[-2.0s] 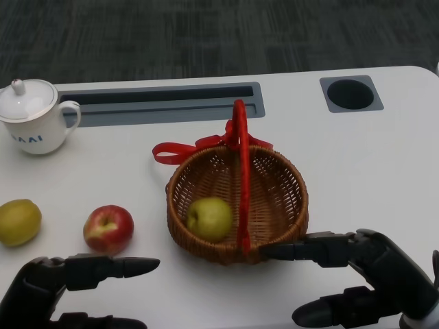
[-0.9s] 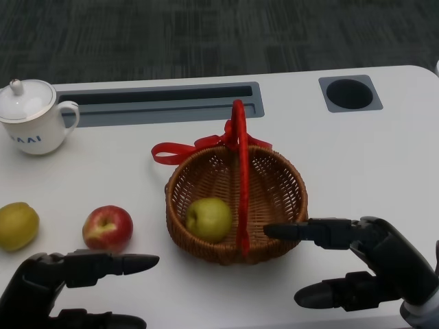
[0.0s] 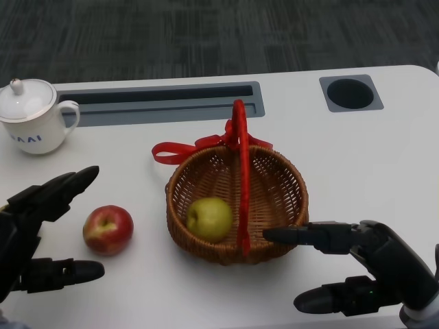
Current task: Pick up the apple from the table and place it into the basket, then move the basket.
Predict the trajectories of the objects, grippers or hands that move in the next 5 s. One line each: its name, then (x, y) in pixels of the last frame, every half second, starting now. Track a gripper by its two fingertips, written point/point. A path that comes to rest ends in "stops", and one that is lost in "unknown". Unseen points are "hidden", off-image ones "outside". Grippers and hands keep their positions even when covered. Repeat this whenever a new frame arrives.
red apple: (108, 230) (108, 224) (108, 219) (109, 216) (116, 218) (112, 190) (136, 162) (198, 180) (217, 192) (234, 205) (262, 215)
left gripper: (104, 270)/(99, 169) (115, 262)/(107, 169) (125, 254)/(115, 169) (134, 247)/(124, 170) (138, 247)/(135, 179) (135, 219)/(134, 150) (157, 197)/(163, 121) (211, 220)/(232, 144) (226, 228)/(253, 155) (215, 230)/(235, 135) (190, 228)/(193, 106)
right gripper: (294, 303)/(263, 234) (295, 308)/(264, 238) (297, 313)/(265, 242) (299, 317)/(266, 246) (301, 320)/(267, 249) (298, 316)/(265, 247) (296, 314)/(264, 244) (294, 313)/(262, 244) (293, 316)/(262, 249) (299, 308)/(269, 242) (314, 284)/(282, 219)

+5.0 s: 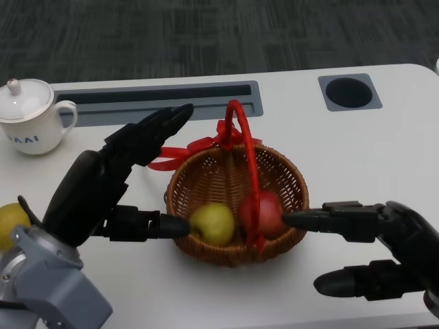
red apple: (262, 215) (263, 216) (265, 217) (261, 220) (259, 220) (266, 210) (273, 201) (281, 197) (276, 202) (277, 202) (272, 202)
wicker basket with red handle: (237, 199) (237, 199) (238, 200) (242, 200) (247, 197) (254, 188) (261, 178) (264, 175) (263, 179) stops
green apple: (212, 224) (209, 215) (211, 220) (214, 214) (218, 208) (226, 197) (233, 186) (237, 183) (238, 183) (238, 183) (240, 178)
left gripper: (190, 228)/(193, 106) (160, 258)/(162, 146) (151, 264)/(153, 161) (152, 262)/(154, 161) (153, 261)/(155, 161) (154, 263)/(156, 164) (155, 264)/(156, 166) (157, 265)/(159, 169) (158, 263)/(160, 169) stops
right gripper: (314, 284)/(282, 219) (318, 256)/(281, 195) (296, 265)/(254, 220) (281, 276)/(239, 238) (270, 283)/(227, 251) (277, 278)/(233, 242) (284, 272)/(239, 233) (286, 270)/(236, 219) (286, 261)/(239, 195) (295, 252)/(252, 183) (273, 258)/(232, 210)

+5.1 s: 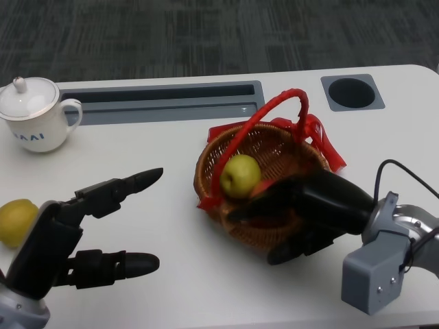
red apple: (271, 202) (264, 193) (295, 185) (312, 179) (309, 177) (306, 175) (305, 175) (305, 175) (292, 162) (296, 159) (293, 167)
wicker basket with red handle: (264, 180) (259, 165) (291, 153) (309, 147) (306, 150) (303, 153) (300, 154) (300, 154) (288, 142) (292, 140) (287, 145)
green apple: (240, 176) (239, 159) (268, 157) (285, 155) (281, 153) (277, 151) (275, 151) (275, 151) (261, 140) (269, 136) (264, 146)
left gripper: (159, 263)/(163, 170) (163, 263)/(166, 170) (162, 263)/(163, 169) (161, 261)/(162, 167) (162, 259)/(162, 166) (163, 256)/(163, 164) (163, 256)/(164, 165) (163, 255)/(165, 165) (164, 256)/(165, 166) stops
right gripper: (268, 260)/(226, 217) (248, 238)/(206, 202) (269, 228)/(239, 207) (284, 226)/(257, 203) (290, 235)/(254, 188) (296, 245)/(250, 172) (318, 226)/(287, 147) (305, 213)/(279, 145) (293, 194)/(265, 157) (295, 192)/(272, 164) (300, 201)/(279, 177)

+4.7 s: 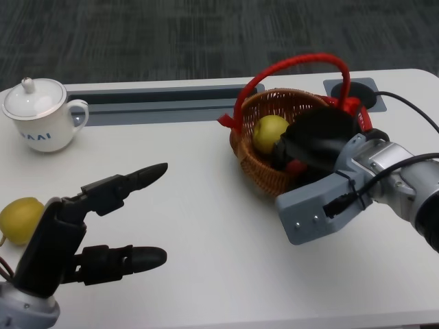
red apple: (298, 158) (290, 173) (283, 186) (318, 152) (333, 137) (343, 132) (353, 128) stops
wicker basket with red handle: (294, 139) (283, 149) (272, 158) (318, 126) (336, 110) (346, 107) (344, 108) (340, 109) stops
green apple: (272, 135) (258, 153) (245, 167) (287, 129) (307, 113) (323, 105) (321, 106) (313, 111) stops
left gripper: (167, 256)/(167, 165) (167, 255)/(168, 166) (167, 254)/(167, 165) (165, 252)/(165, 163) (161, 258)/(160, 168) (154, 280)/(154, 191) (150, 289)/(151, 199) (152, 279)/(153, 192) (150, 271)/(151, 185) (149, 264)/(150, 179) (147, 263)/(150, 178)
right gripper: (296, 191)/(274, 167) (302, 208)/(282, 184) (309, 221)/(288, 199) (340, 190)/(324, 165) (350, 173)/(334, 147) (358, 164)/(340, 140) (350, 164)/(338, 120) (343, 163)/(324, 101) (348, 168)/(331, 96) (346, 179)/(329, 99) (309, 221)/(285, 144)

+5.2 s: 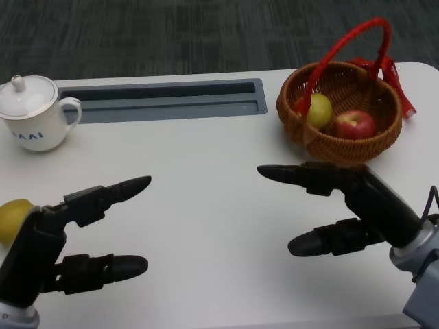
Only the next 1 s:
right gripper: (288, 247)/(257, 169) (259, 257)/(226, 182) (252, 260)/(221, 188)

